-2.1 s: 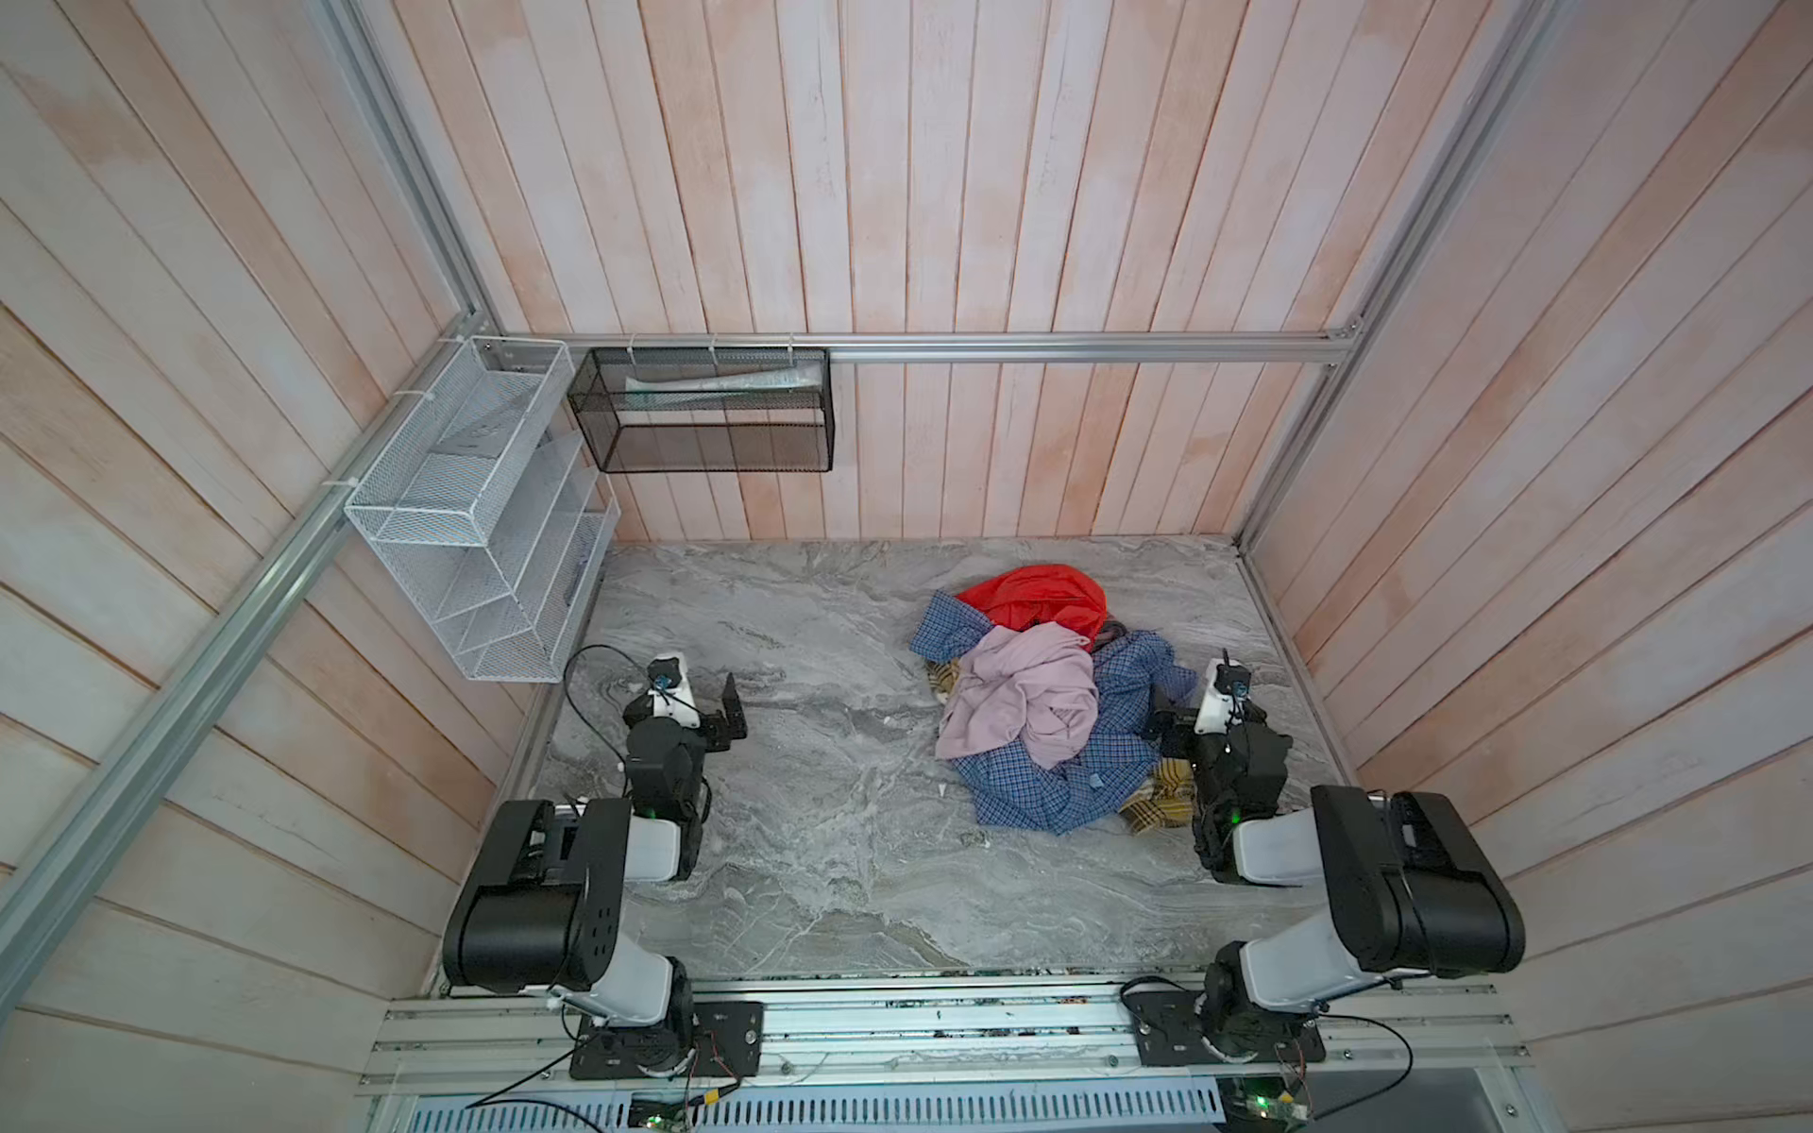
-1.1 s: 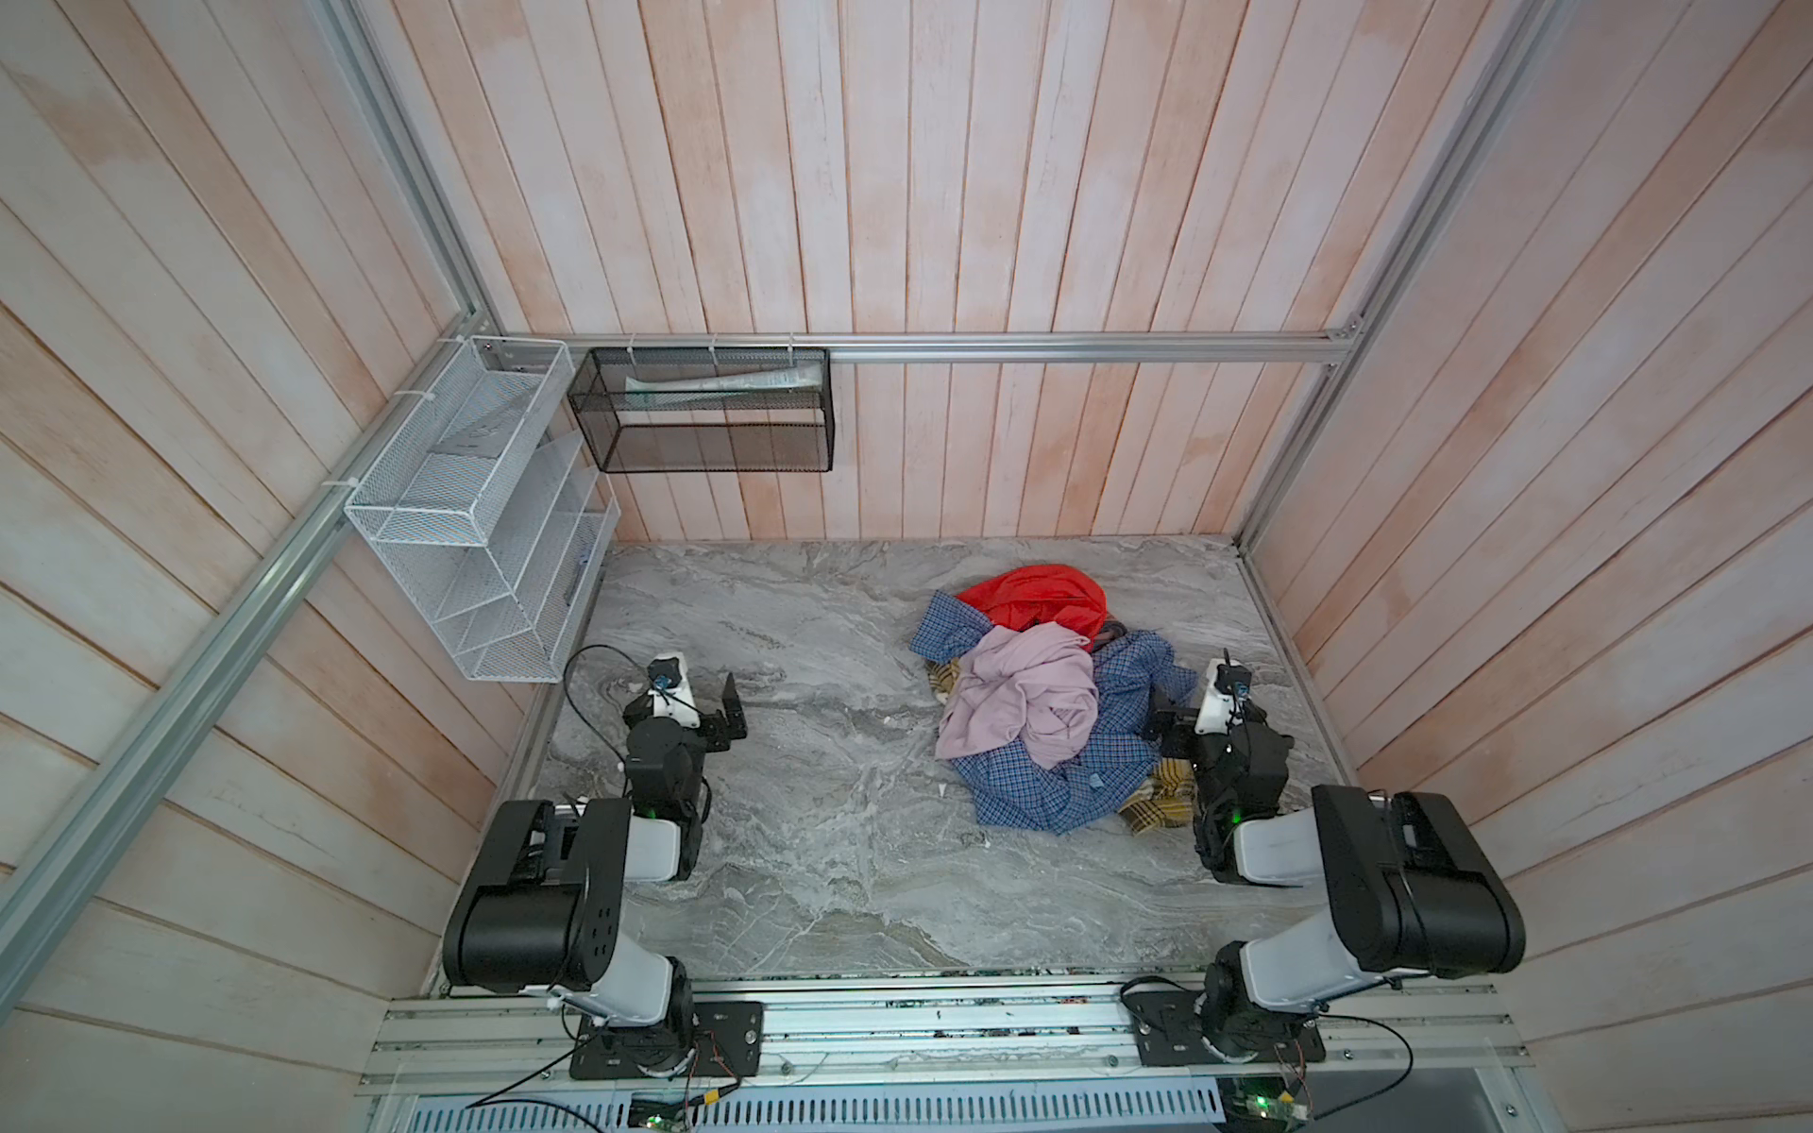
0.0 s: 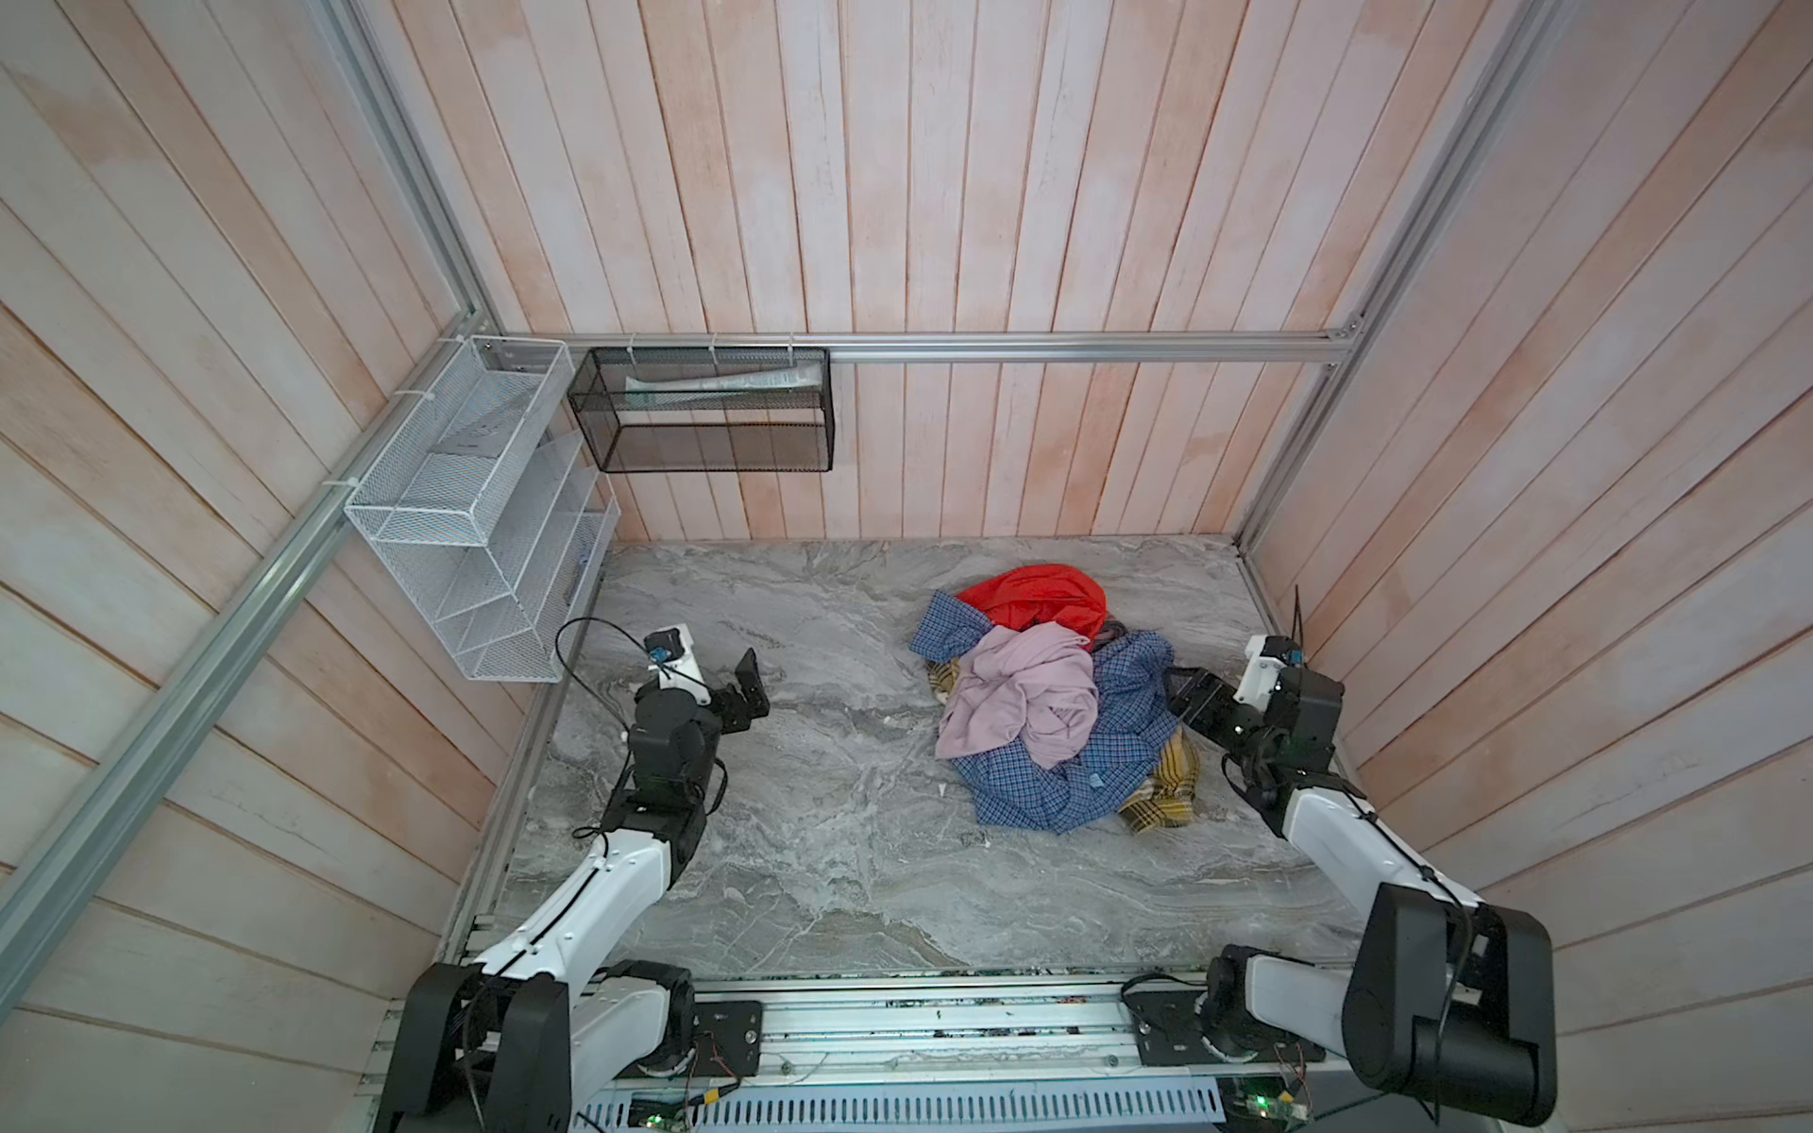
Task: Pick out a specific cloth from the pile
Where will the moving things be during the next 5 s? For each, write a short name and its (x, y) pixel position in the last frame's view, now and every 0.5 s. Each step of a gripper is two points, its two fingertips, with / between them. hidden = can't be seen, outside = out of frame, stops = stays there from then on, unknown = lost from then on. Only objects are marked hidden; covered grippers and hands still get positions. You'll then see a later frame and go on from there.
yellow plaid cloth: (1099, 748) (1099, 748) (1099, 748) (1104, 738) (1116, 714) (1159, 645) (1144, 620) (1087, 635) (1065, 670) (1069, 694) (1075, 702)
blue checked shirt: (1060, 722) (1060, 722) (1060, 722) (1060, 722) (1060, 722) (1070, 718) (1075, 722) (1061, 728) (982, 719) (913, 718) (906, 728)
light pink cloth: (1020, 691) (1020, 691) (1020, 691) (1019, 691) (1017, 691) (982, 698) (945, 718) (921, 738) (901, 746) (884, 753) hidden
bright red cloth: (1037, 603) (1037, 603) (1037, 603) (1036, 603) (1034, 603) (1035, 607) (1030, 619) (1024, 637) (997, 612) (975, 585) (983, 595)
salmon cloth with grey trim: hidden hidden hidden hidden hidden (1028, 697) (1030, 702) (1021, 707) (953, 650) (910, 602) (924, 612)
left gripper: (674, 649)/(751, 649) (688, 652)/(765, 658) (687, 655)/(763, 660) (680, 661)/(757, 664) (680, 663)/(759, 668) (690, 659)/(766, 666) (716, 658)/(786, 668) (739, 660)/(804, 671) stops
right gripper: (1167, 671)/(1221, 683) (1162, 734)/(1203, 743) (1152, 777)/(1179, 785) (1170, 752)/(1180, 758) (1198, 677)/(1207, 685) (1256, 535)/(1261, 548) (1173, 484)/(1178, 498) (992, 490)/(998, 504) (943, 530)/(949, 542) (1039, 616)/(1044, 627) (1126, 700)/(1131, 714)

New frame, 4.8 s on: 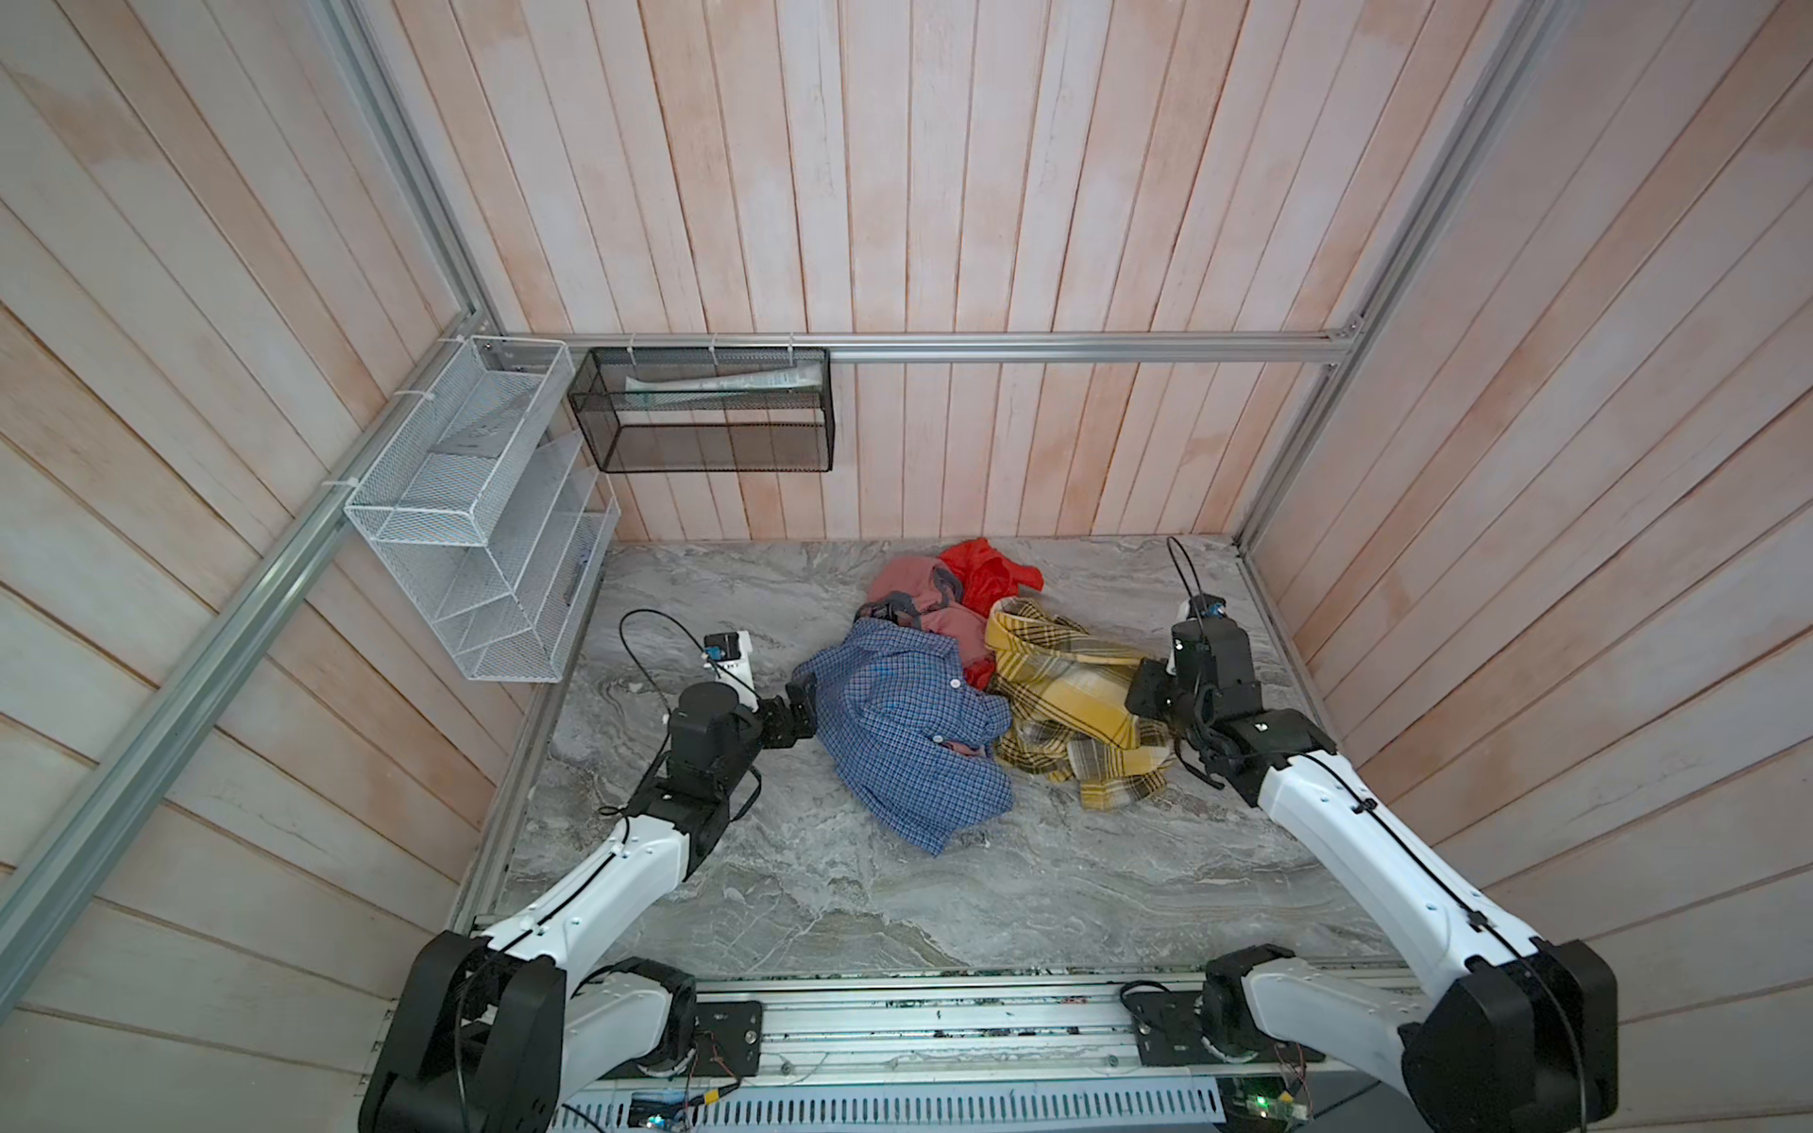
yellow plaid cloth: (1074, 702) (1077, 702) (1074, 702) (1069, 698) (1060, 687) (1074, 652) (1150, 607) (1221, 613) (1233, 655) (1220, 665) (1217, 652)
right gripper: (1130, 685)/(1136, 697) (1119, 722)/(1125, 739) (1062, 708)/(1093, 728) (1043, 740)/(1074, 762) (1054, 741)/(1074, 756) (1096, 700)/(1109, 708) (1172, 657)/(1183, 661) (1234, 657)/(1245, 661) (1247, 689)/(1259, 695) (1233, 702)/(1245, 709) (1216, 685)/(1228, 693)

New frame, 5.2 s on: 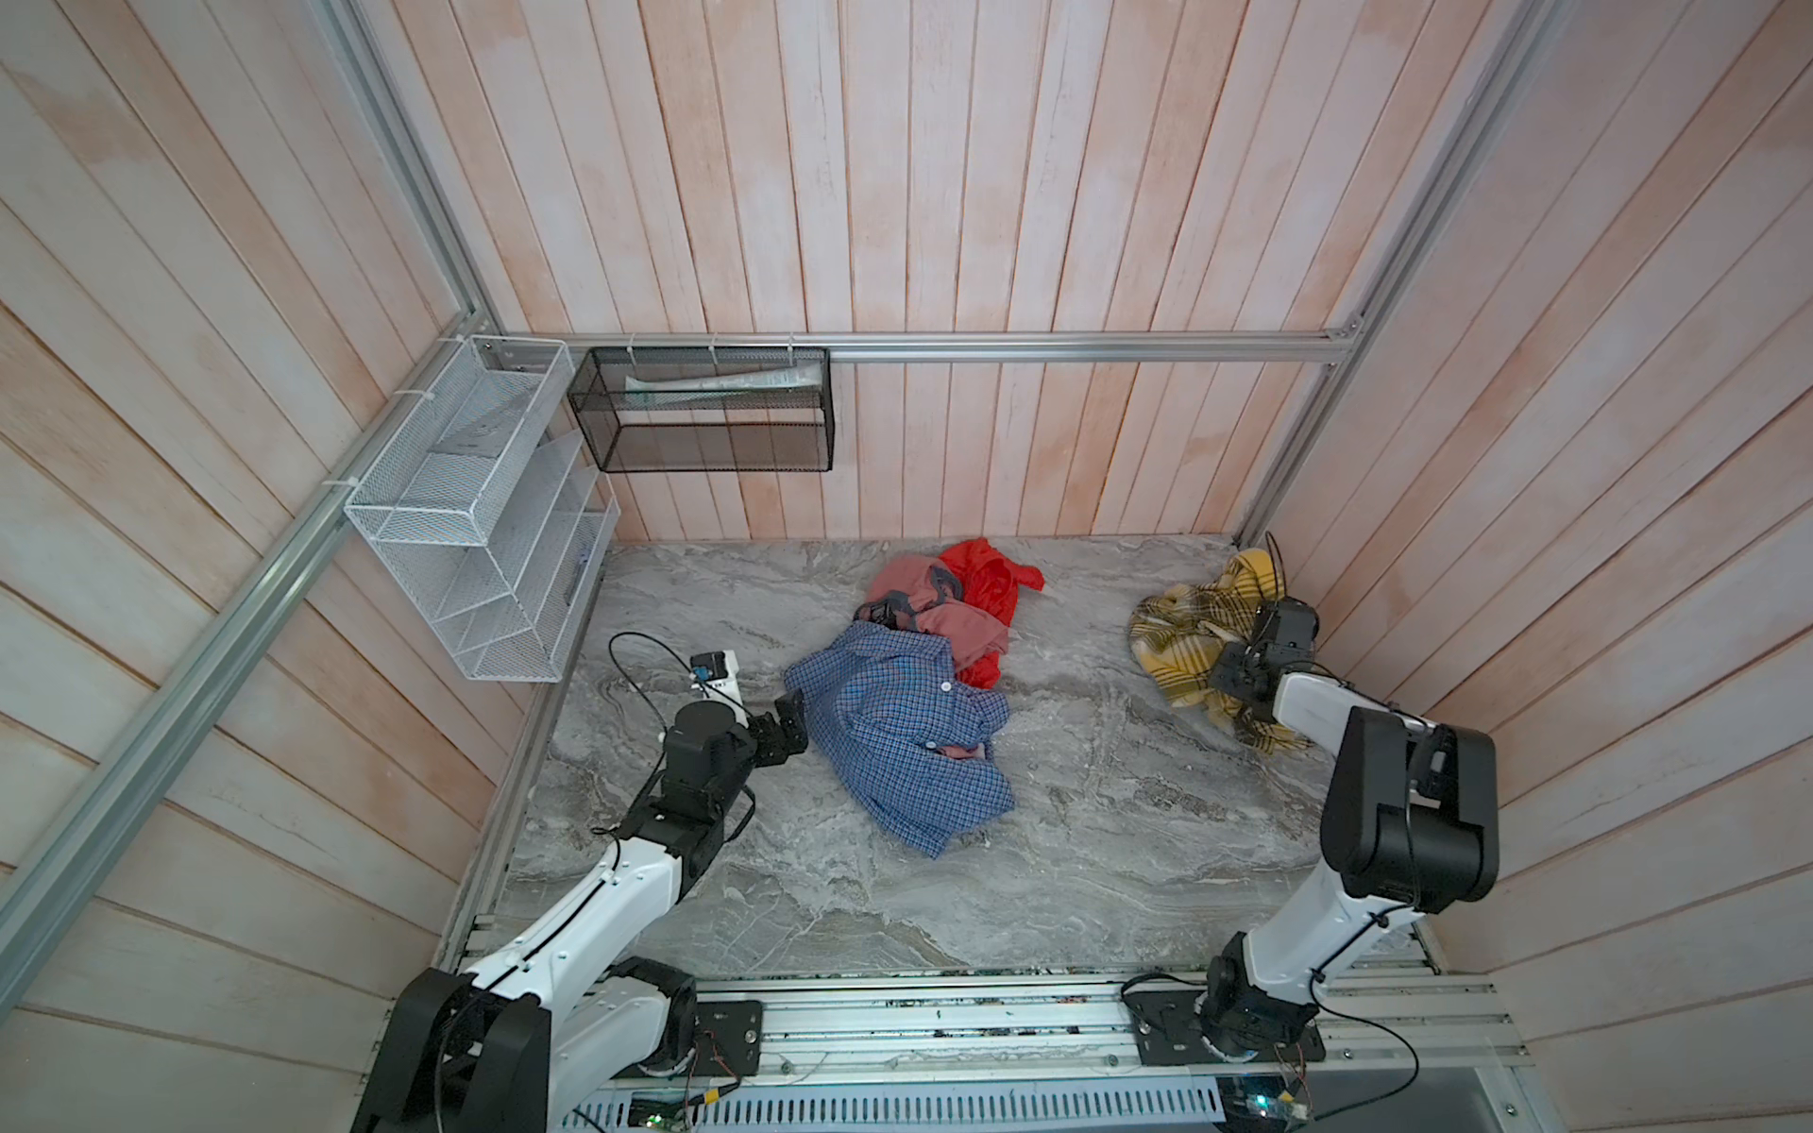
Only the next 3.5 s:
left gripper: (739, 677)/(799, 688) (738, 678)/(798, 688) (715, 687)/(785, 691) (653, 712)/(742, 688) (614, 723)/(705, 683) (617, 702)/(707, 674) (635, 688)/(725, 674) (635, 688)/(725, 674)
right gripper: (1210, 671)/(1221, 680) (1196, 664)/(1214, 681) (1197, 641)/(1234, 660) (1178, 688)/(1251, 696) (1143, 705)/(1228, 708) (1147, 683)/(1232, 686) stops

